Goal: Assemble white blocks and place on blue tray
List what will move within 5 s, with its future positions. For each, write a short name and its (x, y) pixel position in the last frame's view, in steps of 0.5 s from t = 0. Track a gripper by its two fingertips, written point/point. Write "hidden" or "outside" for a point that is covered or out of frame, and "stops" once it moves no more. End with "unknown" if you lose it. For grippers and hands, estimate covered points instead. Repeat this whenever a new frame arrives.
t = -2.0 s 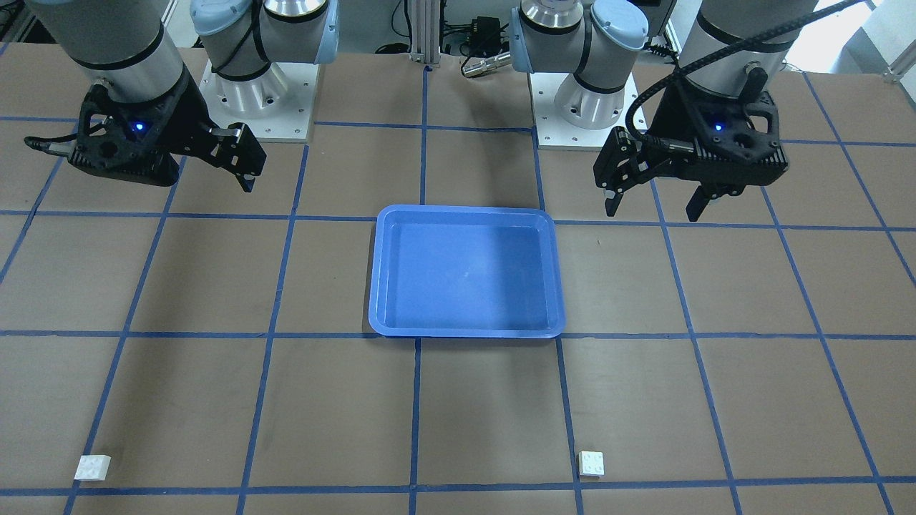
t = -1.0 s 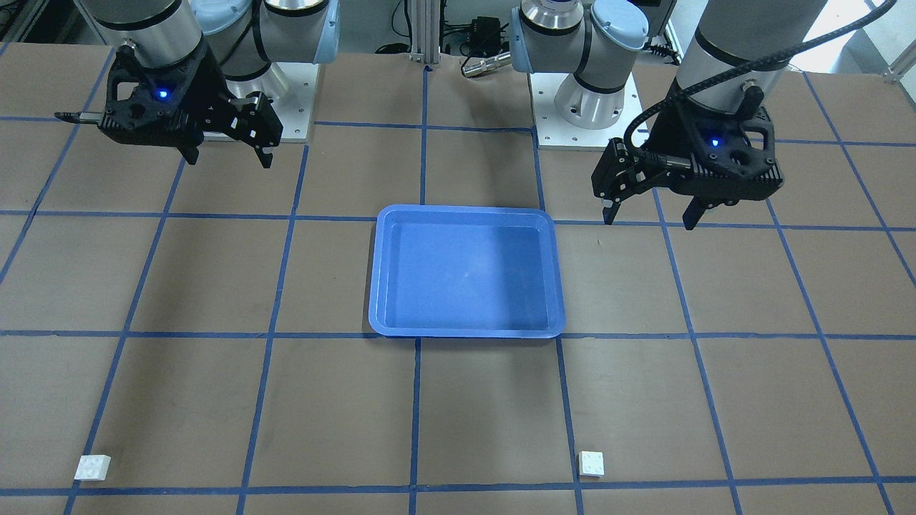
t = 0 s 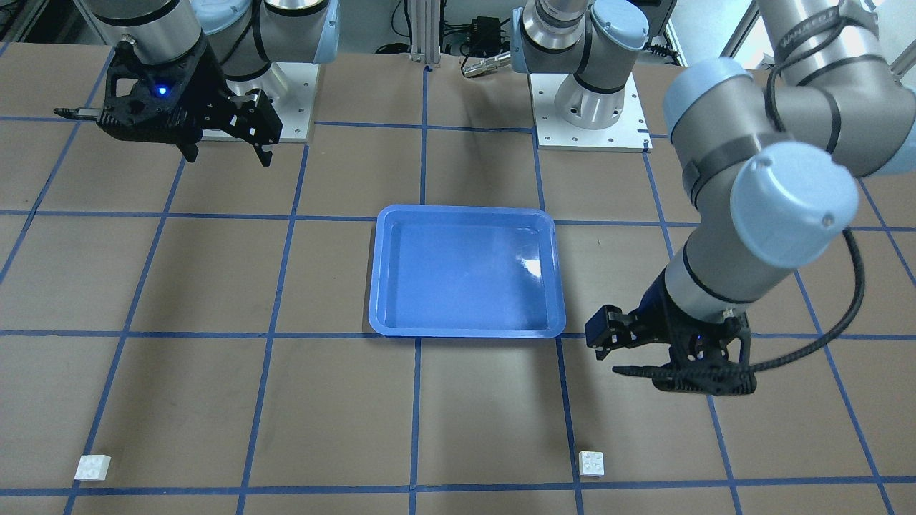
white block: (591, 463) (591, 463) (591, 463) (591, 463) (590, 457) (588, 447) (585, 436) hidden hidden hidden hidden
robot's left gripper: (669, 354)/(602, 351) (644, 408)/(583, 408) (624, 437)/(569, 438) (625, 459)/(570, 460) (622, 464)/(572, 466) (606, 466)/(585, 466) (591, 435)/(570, 435) (541, 343)/(519, 342) (510, 285)/(490, 286) (481, 280)/(463, 281) (477, 273)/(459, 274)
robot's right gripper: (266, 161)/(199, 158) (259, 165)/(190, 162) (194, 191)/(121, 203) (137, 267)/(68, 302) (115, 312)/(55, 362) (77, 355)/(26, 416) (66, 392)/(21, 456) (63, 418)/(22, 482) (71, 433)/(37, 497) (77, 423)/(50, 485) (82, 424)/(58, 485)

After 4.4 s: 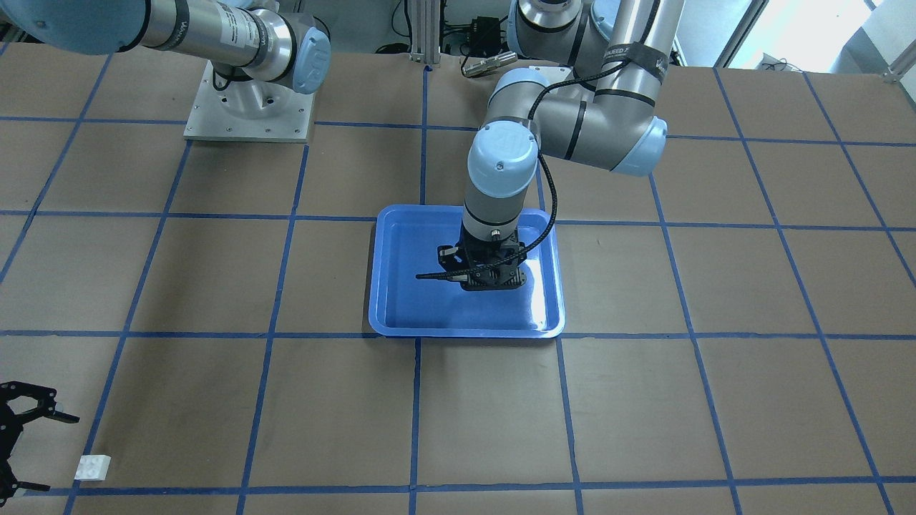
white block: (92, 468) (92, 468) (92, 468) (92, 467) (97, 462) (101, 457) (144, 436) (192, 412) (243, 386) (298, 354) (354, 322)
robot's left gripper: (486, 281)/(467, 282) (477, 274)/(459, 275) (477, 273)/(459, 274) (477, 277)/(459, 277) (488, 276)/(448, 278) (498, 280)/(452, 282) (506, 277)/(462, 276) (504, 275)/(474, 274) (489, 275)/(487, 275) (484, 268)/(483, 268) (481, 271)/(481, 271)
robot's right gripper: (76, 424)/(48, 487) (80, 423)/(56, 485) (89, 426)/(66, 487) (95, 427)/(73, 487) (100, 431)/(82, 484) (102, 446)/(93, 471) (107, 441)/(100, 466) (164, 405)/(160, 431) (251, 377)/(248, 402) (319, 354)/(316, 377) (362, 310)/(358, 329)

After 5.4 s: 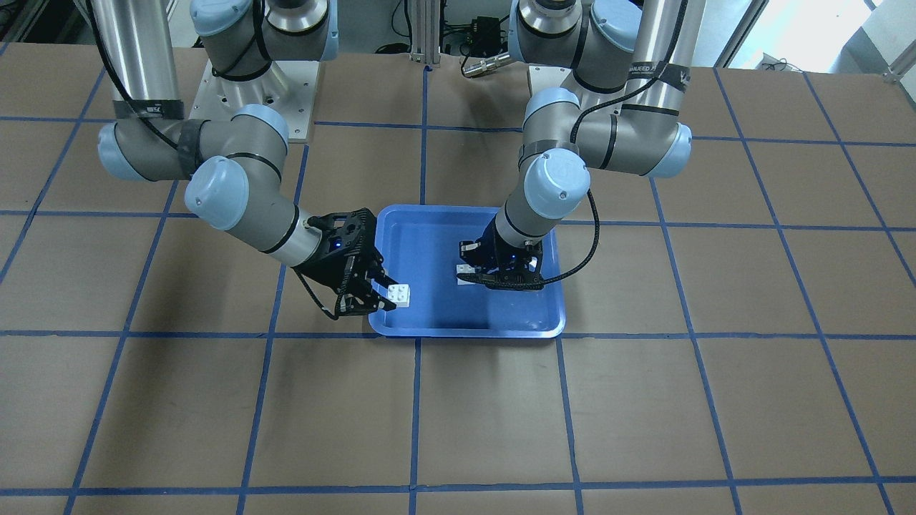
white block: (398, 296) (419, 283) (430, 273) (434, 268) (434, 270) (438, 272) (441, 274) stops
robot's right gripper: (395, 287)/(393, 306) (420, 273)/(418, 291) (428, 266)/(426, 283) (431, 259)/(429, 276) (431, 262)/(430, 279) (436, 269)/(435, 286) (439, 268)/(438, 284) (439, 266)/(437, 284) (439, 258)/(436, 290) (440, 254)/(436, 292) (440, 248)/(433, 290)

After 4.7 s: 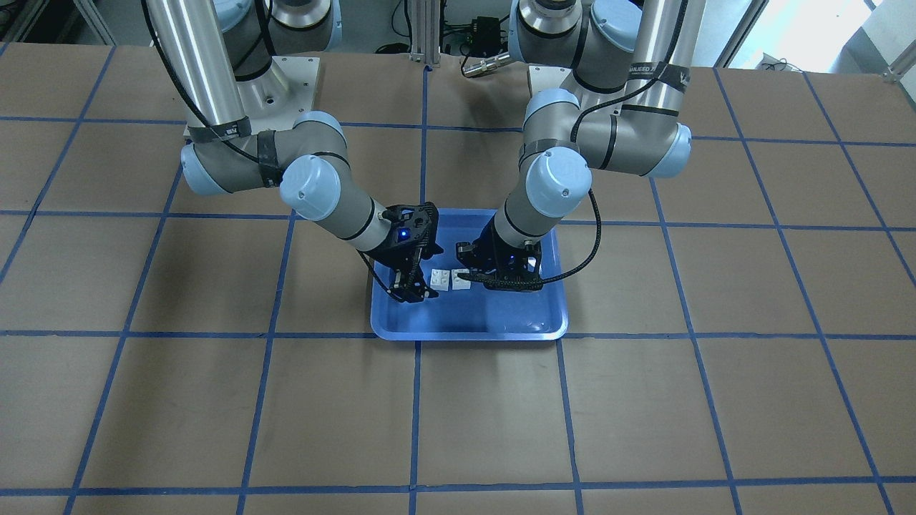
robot's right gripper: (440, 253)/(435, 292) (439, 246)/(429, 290) (425, 257)/(400, 300) (400, 265)/(359, 304) (365, 266)/(313, 300) (338, 242)/(276, 265) (287, 208)/(222, 216) (259, 208)/(193, 206) (241, 186)/(173, 179) (242, 181)/(175, 170) (251, 176)/(184, 167)

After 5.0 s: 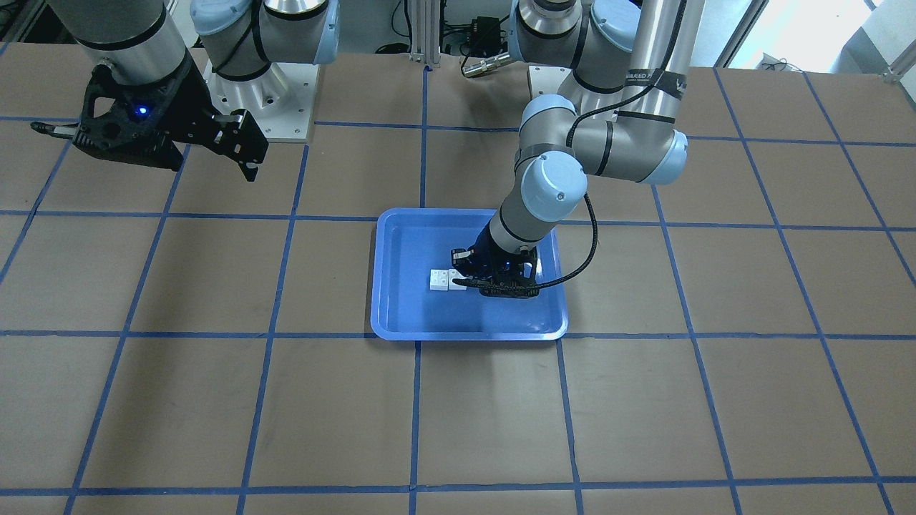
robot's left gripper: (470, 281)/(470, 281) (469, 280)/(469, 280) (465, 278)/(465, 278) (465, 278)/(464, 278) (471, 277)/(470, 277) (494, 272)/(494, 272) (557, 240)/(557, 240) (601, 187)/(600, 187) (645, 179)/(612, 175) (662, 172)/(593, 167) (666, 175)/(596, 172)

